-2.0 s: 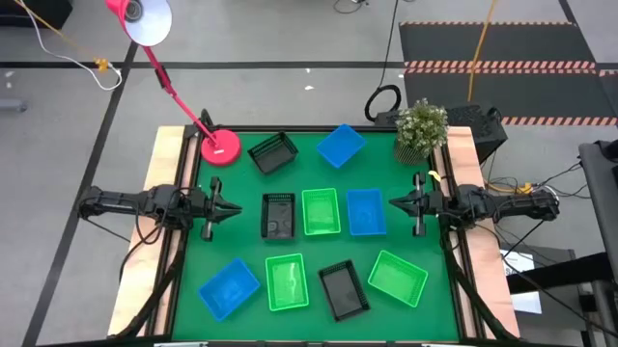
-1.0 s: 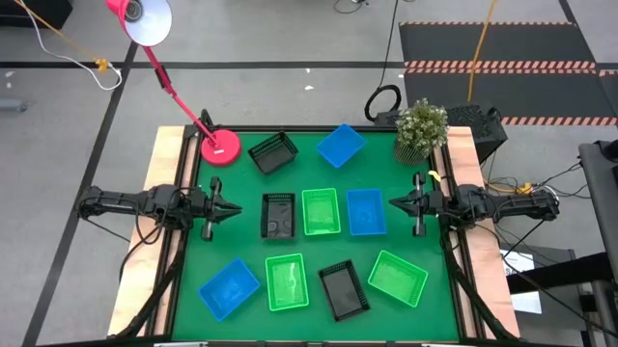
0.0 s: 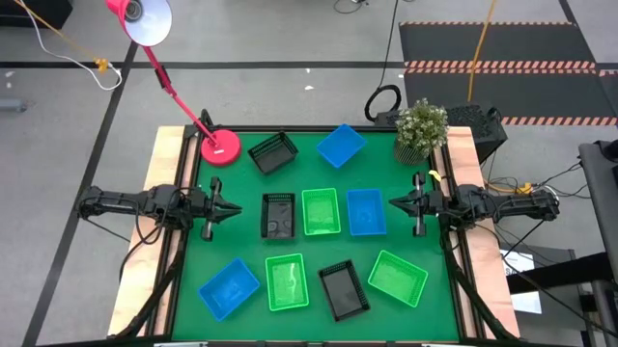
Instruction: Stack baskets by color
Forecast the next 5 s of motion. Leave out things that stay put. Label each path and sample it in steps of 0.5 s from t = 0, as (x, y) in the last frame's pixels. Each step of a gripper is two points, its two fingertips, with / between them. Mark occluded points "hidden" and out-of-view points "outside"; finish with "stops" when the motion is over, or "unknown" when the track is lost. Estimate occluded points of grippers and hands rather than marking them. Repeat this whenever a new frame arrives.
robot's left gripper: (241, 210)/(241, 213) (241, 210)/(241, 213) (241, 210)/(240, 213) (241, 210)/(240, 213) (241, 210)/(240, 213) (239, 202)/(238, 204) (230, 185)/(230, 185) (238, 160)/(238, 160) (281, 174)/(281, 174) (287, 177)/(287, 179) (268, 166)/(269, 167)
robot's right gripper: (389, 203)/(389, 203) (391, 196)/(391, 196) (390, 182)/(390, 182) (389, 166)/(389, 166) (372, 166)/(372, 166) (367, 169)/(367, 169) (370, 170)/(370, 170) (370, 171)/(370, 171) (371, 171)/(371, 171) (354, 160)/(354, 160) (325, 145)/(325, 145)

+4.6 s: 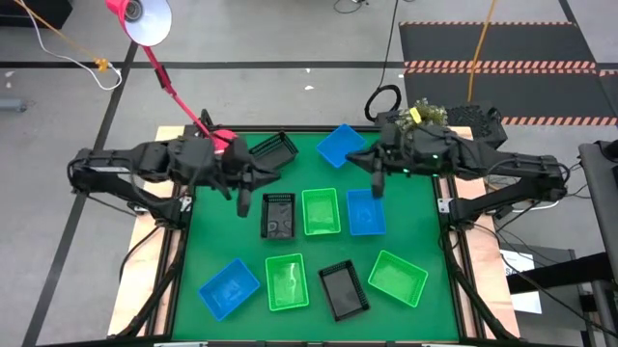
blue plastic basket: (341, 146) (341, 146) (341, 146) (341, 146) (340, 146) (335, 146) (327, 146) (318, 150) (324, 139) (327, 133) (333, 126)
robot's left gripper: (281, 175)/(281, 175) (267, 168)/(267, 169) (265, 166)/(266, 168) (263, 159)/(264, 160) (263, 158)/(264, 160) (263, 159)/(264, 160) (263, 154)/(264, 156) (265, 140)/(270, 151) (299, 142)/(306, 153) (306, 136)/(311, 140) (314, 134)/(314, 134)
robot's right gripper: (346, 153)/(346, 153) (325, 145)/(325, 145) (334, 146)/(335, 144) (341, 156)/(341, 148) (331, 162)/(333, 155) (331, 164)/(334, 156) (334, 156)/(334, 156) (327, 174)/(327, 174) (331, 162)/(331, 161) (334, 155)/(334, 155) (331, 152)/(331, 151)

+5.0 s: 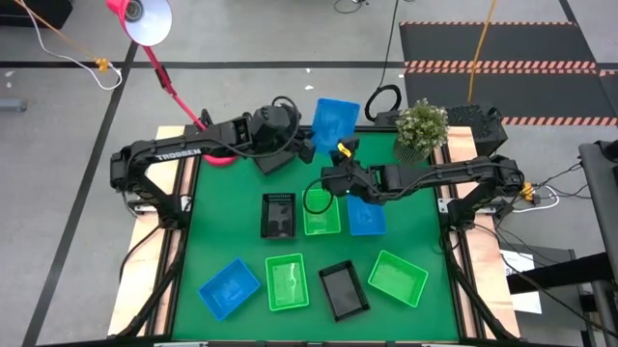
blue plastic basket: (333, 126) (331, 135) (318, 152) (315, 158) (315, 160) (316, 161) (317, 161) (319, 169) (326, 180) (350, 196) (365, 195)
robot's left gripper: (314, 134)/(314, 134) (310, 133)/(310, 133) (296, 146)/(296, 147) (298, 156)/(298, 156) (298, 154)/(298, 154) (298, 156)/(298, 157) (299, 157)/(299, 157) (301, 156)/(304, 159) (284, 142)/(294, 151) (276, 162)/(282, 170) (278, 179)/(282, 188)
robot's right gripper: (331, 152)/(331, 151) (321, 166)/(324, 155) (318, 168)/(327, 153) (333, 142)/(343, 130) (327, 151)/(333, 142) (326, 146)/(332, 137) (331, 141)/(332, 140) (333, 142)/(333, 142) (338, 158)/(338, 158) (359, 174)/(359, 174) (368, 170)/(368, 169)

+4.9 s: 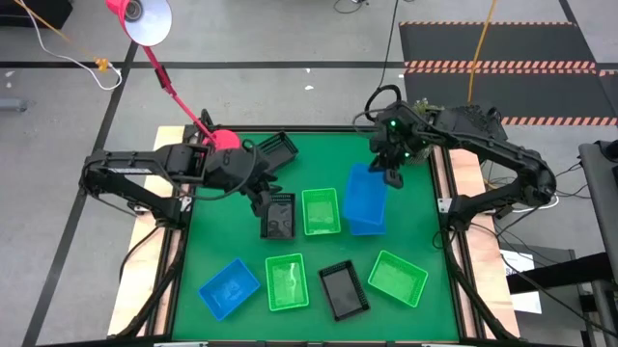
blue plastic basket: (365, 195) (367, 195) (369, 196) (373, 198) (376, 204) (376, 205) (365, 201) (362, 205) (363, 208) stops
robot's left gripper: (278, 179)/(282, 188) (280, 177)/(285, 186) (282, 178)/(287, 187) (293, 184)/(299, 192) stops
robot's right gripper: (368, 170)/(368, 169) (366, 174)/(366, 174) (367, 178)/(367, 178) (370, 179)/(370, 179) (370, 185)/(370, 185) (372, 187)/(372, 187) (365, 180)/(365, 180) (363, 187)/(363, 187) (365, 191)/(365, 191) stops

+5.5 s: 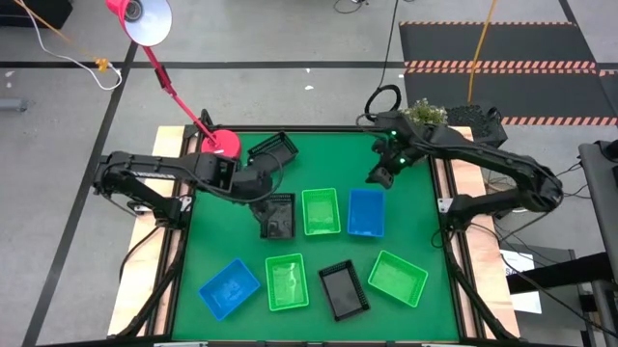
black plastic basket: (273, 153) (273, 153) (273, 153) (273, 153) (273, 153) (273, 153) (273, 153) (273, 152) (270, 146) (269, 150) (274, 176)
robot's left gripper: (259, 194)/(266, 201) (249, 211)/(256, 217) (252, 182)/(260, 186) (264, 144)/(275, 147) (276, 130)/(285, 135) (259, 128)/(268, 135) (261, 135)/(269, 143) (262, 144)/(263, 145) (257, 140)/(257, 140) (254, 143)/(254, 143) (257, 175)/(258, 176)
robot's right gripper: (365, 181)/(368, 175) (362, 177)/(365, 172) (362, 184)/(365, 179) (362, 180)/(366, 173) (366, 163)/(370, 157) (371, 166)/(374, 159) (373, 165)/(375, 158) (373, 167)/(375, 159) (372, 164)/(374, 157) (371, 160)/(375, 153) (369, 155)/(372, 149)

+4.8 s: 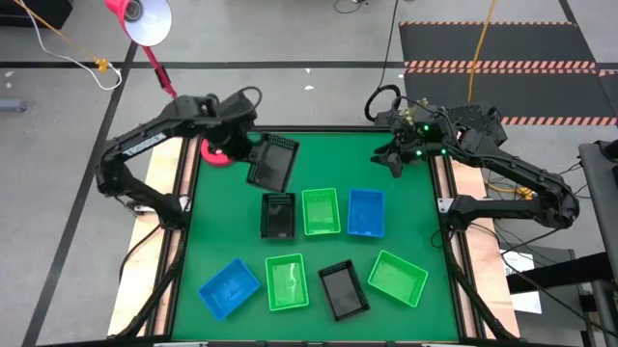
black plastic basket: (272, 163) (277, 196) (277, 209) stops
robot's left gripper: (256, 162)/(256, 162) (260, 196)/(260, 196) (264, 212)/(264, 212) (261, 214)/(262, 214) (265, 213)/(265, 213) (262, 214)/(263, 213) (260, 209)/(263, 209) (258, 207)/(265, 207) (259, 200)/(264, 201) (268, 206)/(271, 208) (264, 230)/(266, 235)
robot's right gripper: (370, 158)/(374, 152) (369, 166)/(371, 160) (372, 189)/(372, 183) (373, 191)/(372, 184) (373, 191)/(372, 183) (372, 184)/(372, 176) (372, 179)/(373, 171) (375, 185)/(376, 177) (385, 204)/(386, 200) (357, 226)/(361, 223) (372, 255)/(375, 252)

